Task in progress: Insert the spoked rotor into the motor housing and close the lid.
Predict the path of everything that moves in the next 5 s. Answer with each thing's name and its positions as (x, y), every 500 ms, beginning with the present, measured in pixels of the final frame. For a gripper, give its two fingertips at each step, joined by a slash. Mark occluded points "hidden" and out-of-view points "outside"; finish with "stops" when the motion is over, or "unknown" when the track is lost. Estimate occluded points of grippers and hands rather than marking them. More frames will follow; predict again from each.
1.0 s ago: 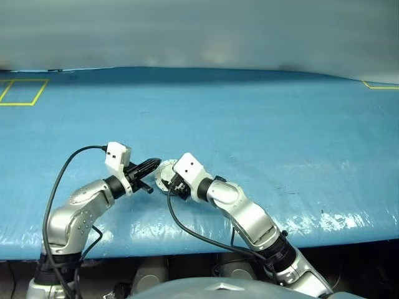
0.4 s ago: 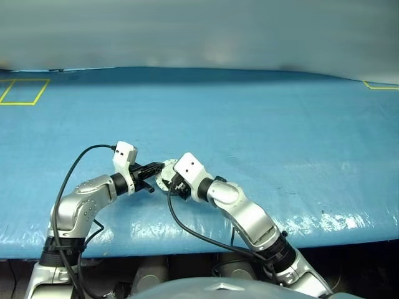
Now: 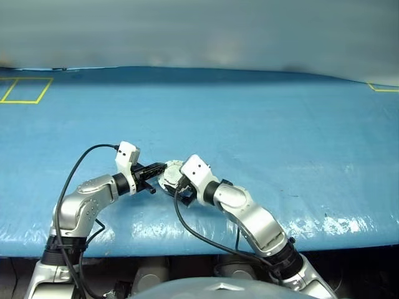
round silver lid: (175, 176) (177, 176) (178, 176) (178, 176) (176, 175) (175, 175) (174, 176) (173, 176) (177, 171) (191, 148) (180, 138)
round silver motor housing: (175, 179) (177, 179) (178, 179) (178, 179) (177, 179) (176, 180) (175, 181) (174, 180) (178, 176) (192, 151) (180, 142)
left gripper: (167, 165)/(164, 165) (168, 165)/(165, 165) (169, 165)/(166, 165) (169, 165)/(166, 165) (168, 165)/(165, 165) (167, 165)/(164, 165) (167, 165)/(164, 165) (167, 164)/(164, 165) (161, 143)/(159, 148) (155, 140)/(157, 154) (164, 141)/(169, 158)
right gripper: (165, 184)/(189, 164) (176, 180)/(197, 171) (182, 178)/(195, 178) (180, 177)/(186, 184) (181, 176)/(187, 187) (184, 177)/(188, 187) (181, 182)/(185, 191) (178, 184)/(183, 193) (182, 180)/(187, 189) (195, 157)/(199, 167) (184, 149)/(188, 159)

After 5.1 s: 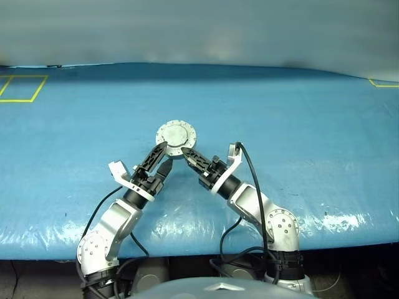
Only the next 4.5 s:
round silver lid: (176, 137) (167, 145) (168, 149) (164, 136) (160, 123) (156, 113) (149, 118) (151, 119) stops
round silver motor housing: (176, 141) (168, 149) (169, 153) (165, 140) (160, 127) (156, 116) (150, 122) (152, 124) stops
left gripper: (167, 141)/(172, 158) (169, 137)/(173, 159) (171, 143)/(173, 161) (167, 130)/(169, 145) (163, 117)/(165, 130) (160, 107)/(161, 118) (150, 124)/(144, 137) (137, 151)/(147, 161) (130, 162)/(154, 169) (130, 159)/(155, 167)
right gripper: (181, 148)/(185, 159) (173, 156)/(178, 166) (173, 161)/(180, 170) (180, 164)/(193, 165) (187, 168)/(206, 161) (193, 171)/(218, 159) (192, 174)/(216, 162) (196, 172)/(220, 162) (206, 169)/(230, 161) (211, 168)/(236, 160)

